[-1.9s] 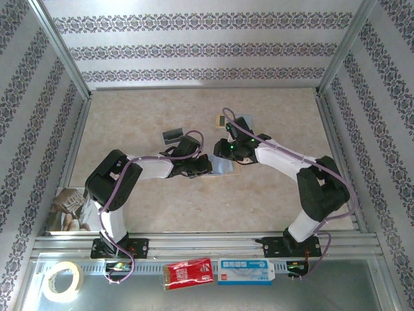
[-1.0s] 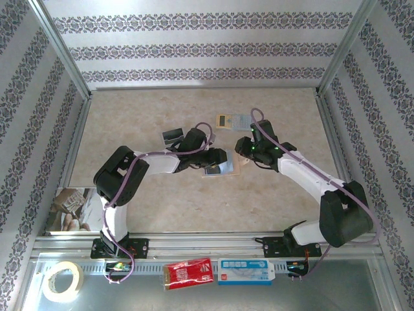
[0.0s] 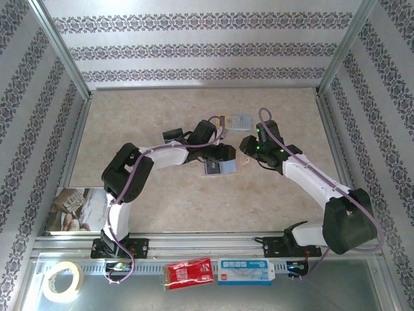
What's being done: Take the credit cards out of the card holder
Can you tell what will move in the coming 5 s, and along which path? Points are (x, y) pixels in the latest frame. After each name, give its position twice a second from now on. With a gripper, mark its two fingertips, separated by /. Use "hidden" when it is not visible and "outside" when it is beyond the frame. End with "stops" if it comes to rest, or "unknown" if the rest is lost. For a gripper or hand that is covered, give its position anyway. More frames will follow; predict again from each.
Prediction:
black card with VIP lettering: (212, 165) (212, 165) (212, 165) (213, 165) (213, 165) (213, 165) (215, 165) (217, 165) (216, 165) (216, 165) (222, 164)
robot's left gripper: (230, 157)/(237, 156) (209, 155)/(214, 154) (207, 160)/(210, 159) (207, 163)/(209, 162) (206, 162)/(208, 162) (206, 162)/(208, 162) (205, 161)/(208, 161) (209, 161)/(212, 160) stops
robot's right gripper: (243, 143)/(249, 146) (219, 149)/(223, 150) (217, 156)/(220, 157) (217, 159)/(220, 160) (218, 160)/(220, 160) (218, 160)/(219, 161) (222, 160)/(223, 160) (221, 159)/(224, 160) (218, 159)/(222, 161) (218, 159)/(221, 161) (225, 159)/(225, 159)

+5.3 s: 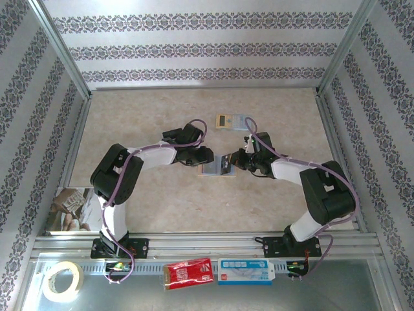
black card with VIP lettering: (226, 164) (224, 154) (222, 143) (218, 136) (190, 126) (179, 121) (176, 127) (173, 134) stops
robot's left gripper: (207, 161)/(213, 159) (211, 152)/(219, 147) (217, 141)/(221, 137) (218, 138)/(218, 138) (189, 129)/(189, 129) (174, 122)/(174, 122) (175, 130)/(175, 130) (172, 131)/(172, 131) (171, 133)/(171, 133) (166, 119)/(170, 126) (149, 106)/(164, 111)
robot's right gripper: (230, 158)/(230, 158) (232, 146)/(232, 146) (229, 135)/(229, 135) (231, 131)/(231, 134) (235, 140)/(239, 149) (233, 140)/(241, 151) (232, 139)/(242, 151) (226, 136)/(236, 147) (225, 135)/(235, 148) (225, 136)/(235, 148) (213, 150)/(227, 156)

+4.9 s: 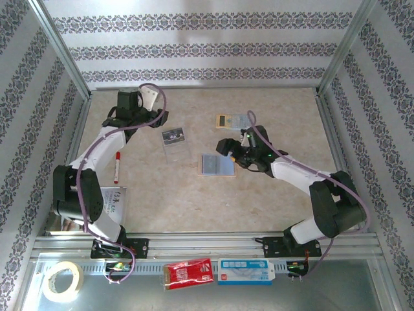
robot's left gripper: (153, 105)/(166, 111) (140, 127)/(158, 125) (140, 133)/(158, 130) (149, 138)/(165, 135) (164, 141)/(175, 138) (199, 161)/(203, 160) (206, 167)/(208, 167) (206, 168)/(207, 167) (207, 167)/(207, 167) (202, 164)/(207, 163) (197, 161)/(202, 160)
robot's right gripper: (217, 147)/(230, 155) (207, 160)/(224, 160) (206, 167)/(222, 165) (212, 166)/(223, 165) (214, 165)/(220, 165) (215, 165)/(220, 165) (215, 165)/(220, 165) (219, 165)/(227, 165) (236, 159)/(245, 160) (218, 158)/(227, 159) (210, 163)/(221, 162)

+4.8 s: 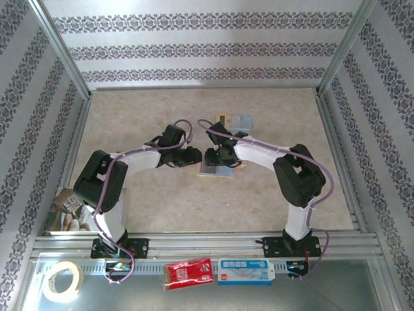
plain black card: (210, 165) (210, 164) (210, 164) (210, 164) (210, 164) (211, 164) (211, 164) (214, 163) (223, 165) stops
robot's left gripper: (198, 160)/(203, 159) (197, 162)/(202, 160) (203, 168)/(206, 167) (203, 167)/(206, 166) (205, 169)/(208, 168) (206, 169)/(208, 168) (206, 168)/(209, 168) (209, 168)/(214, 166) (223, 164)/(229, 162) (217, 162)/(224, 160) (216, 166)/(221, 164)
robot's right gripper: (209, 160)/(220, 160) (213, 164)/(220, 164) (214, 164)/(220, 164) (214, 164)/(220, 164) (214, 164)/(220, 164) (214, 164)/(220, 164) (215, 162)/(222, 163) (228, 151)/(235, 154) (234, 148)/(241, 151) (230, 151)/(236, 153) (227, 161)/(230, 162)

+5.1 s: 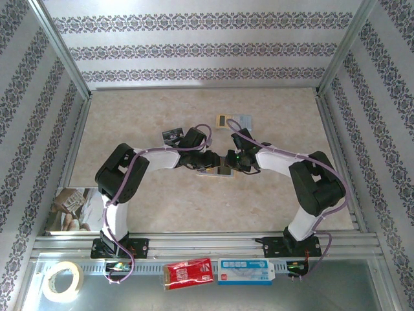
plain black card: (224, 165) (224, 165) (223, 165) (222, 165) (222, 165) (208, 157) (211, 143) (215, 140) (215, 135) (217, 131) (211, 125)
robot's left gripper: (216, 166)/(221, 165) (216, 166)/(220, 165) (216, 166)/(219, 165) (217, 165)/(219, 164) (217, 165)/(217, 165) (204, 156)/(204, 156) (205, 143)/(205, 143) (208, 141)/(208, 141) (210, 138)/(211, 135) (213, 135)/(213, 134) (207, 132)/(207, 132)
robot's right gripper: (227, 162)/(231, 163) (225, 162)/(230, 164) (224, 162)/(229, 164) (224, 163)/(228, 164) (224, 163)/(229, 164) (227, 157)/(233, 160) (216, 137)/(223, 143) (215, 133)/(217, 135) (218, 128)/(218, 128) (219, 125)/(219, 125) (226, 127)/(231, 135)

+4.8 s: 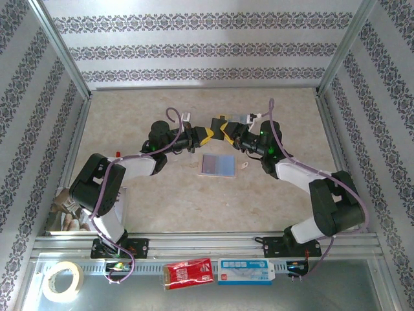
plain black card: (218, 129) (200, 120) (183, 115) (173, 125) (173, 130) (172, 132) stops
robot's left gripper: (213, 133)/(213, 133) (196, 128)/(196, 128) (179, 119)/(179, 119) (166, 126)/(166, 126) (169, 129)/(169, 129) (167, 130)/(167, 130) (166, 121)/(169, 127) (154, 102)/(168, 111) (147, 124)/(163, 124) (143, 141)/(163, 140) (151, 141)/(169, 140)
robot's right gripper: (222, 126)/(224, 131) (228, 132)/(238, 143) (229, 137)/(242, 148) (228, 139)/(241, 150) (227, 140)/(240, 151) (226, 139)/(239, 150) (229, 140)/(243, 151) (218, 149)/(236, 155) (207, 160)/(226, 159) (206, 164)/(225, 162) (206, 166)/(224, 164)

